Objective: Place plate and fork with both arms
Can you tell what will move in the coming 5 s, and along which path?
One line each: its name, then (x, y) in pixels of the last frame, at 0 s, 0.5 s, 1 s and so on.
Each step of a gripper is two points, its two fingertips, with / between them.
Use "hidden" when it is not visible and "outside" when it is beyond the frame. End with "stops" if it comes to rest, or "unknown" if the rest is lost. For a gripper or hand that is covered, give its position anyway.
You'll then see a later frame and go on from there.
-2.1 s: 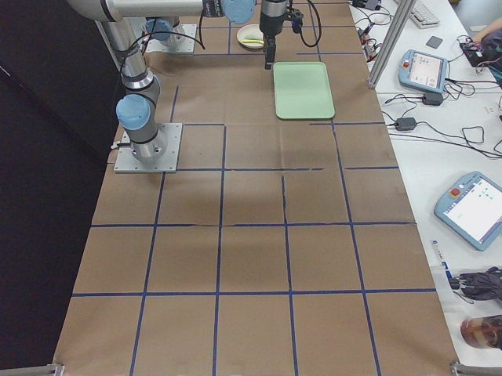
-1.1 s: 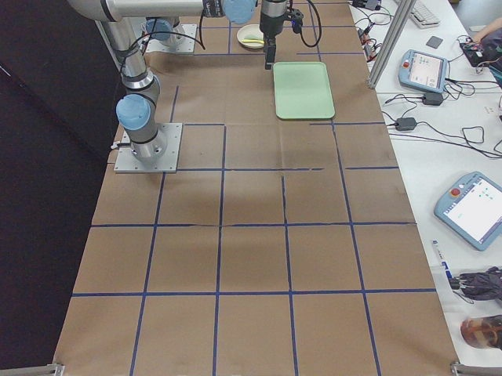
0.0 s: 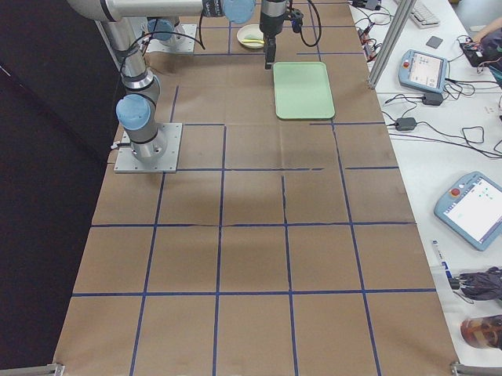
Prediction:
white round plate: (254, 36) (254, 36) (254, 36) (254, 36) (254, 36) (254, 36) (254, 36) (256, 36) (259, 37) (264, 38) (275, 46)
yellow plastic fork: (255, 42) (255, 42) (255, 42) (255, 42) (255, 42) (255, 42) (255, 42) (257, 42) (260, 42) (265, 43) (276, 51)
pale green spoon: (256, 38) (256, 38) (256, 38) (256, 38) (256, 38) (256, 38) (256, 38) (259, 38) (262, 38) (266, 40) (278, 47)
robot's left gripper: outside/(252, 7) outside/(250, 7) (249, 2)/(245, 10) (247, 9)/(244, 16) (249, 16)/(248, 24) (253, 22)/(251, 29) (254, 25)/(253, 30) (253, 27)/(253, 29) (254, 27)/(254, 27) (259, 27)/(259, 27) (269, 36)/(269, 36)

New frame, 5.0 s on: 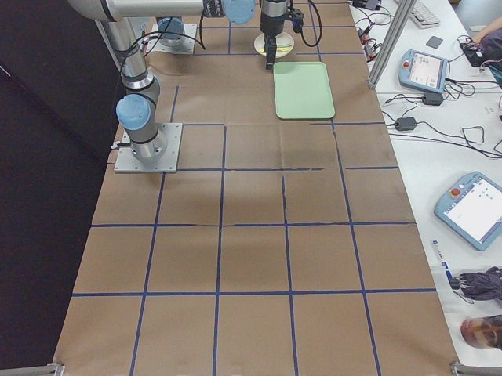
white round plate: (274, 44) (290, 64) (298, 75) (301, 80) (304, 85) stops
yellow plastic fork: (275, 49) (291, 70) (299, 81) (302, 87) (304, 91) stops
pale green spoon: (276, 45) (293, 66) (301, 78) (303, 83) (306, 87) stops
robot's left gripper: (268, 35)/(268, 35) (283, 52)/(283, 52) (296, 69)/(296, 69) (298, 72)/(298, 72) (292, 55)/(294, 59) (272, 14)/(274, 24) outside/(260, 8) outside/(259, 8) outside/(259, 9) outside/(259, 6) outside/(256, 4)
robot's right gripper: (267, 53)/(268, 68) (267, 53)/(268, 68) (267, 53)/(268, 68) (267, 53)/(268, 68) (267, 53)/(268, 68) (267, 52)/(268, 68) (269, 52)/(270, 68) (287, 51)/(288, 66) (300, 56)/(300, 70) (306, 66)/(307, 79) (306, 75)/(306, 86)

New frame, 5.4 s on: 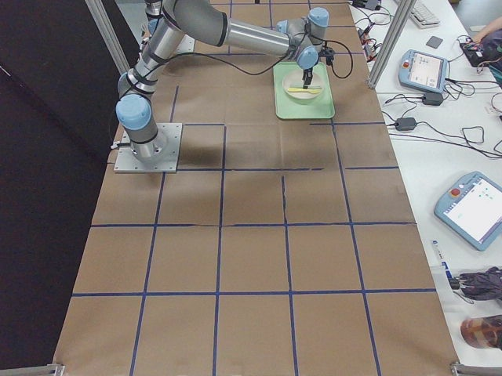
yellow plastic fork: (304, 91) (304, 91) (304, 91) (304, 91) (304, 91) (304, 87) (304, 82) (304, 86) (306, 95) (306, 102) (307, 107)
robot's right gripper: (304, 80)/(305, 88) (303, 84)/(303, 91) (302, 87)/(302, 94) (302, 88)/(302, 95) (302, 89)/(302, 95) (301, 91)/(301, 93) (302, 85)/(302, 87) (302, 80)/(302, 82) (304, 94)/(304, 96) (304, 108)/(304, 110) (305, 108)/(306, 112)

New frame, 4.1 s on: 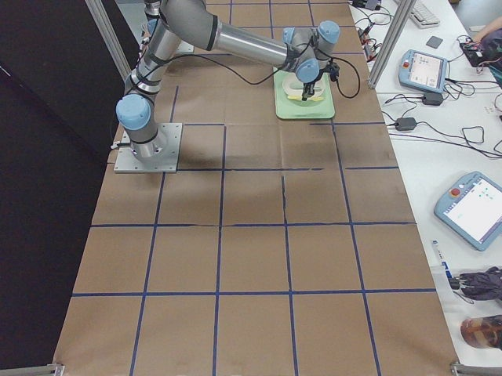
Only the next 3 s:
yellow plastic fork: (306, 98) (306, 103) (307, 108) stops
robot's right gripper: (303, 98)/(303, 100) (304, 109)/(304, 112) (306, 106)/(307, 112) (303, 85)/(305, 99) (287, 67)/(289, 83) (262, 60)/(263, 76) (258, 59)/(259, 75)

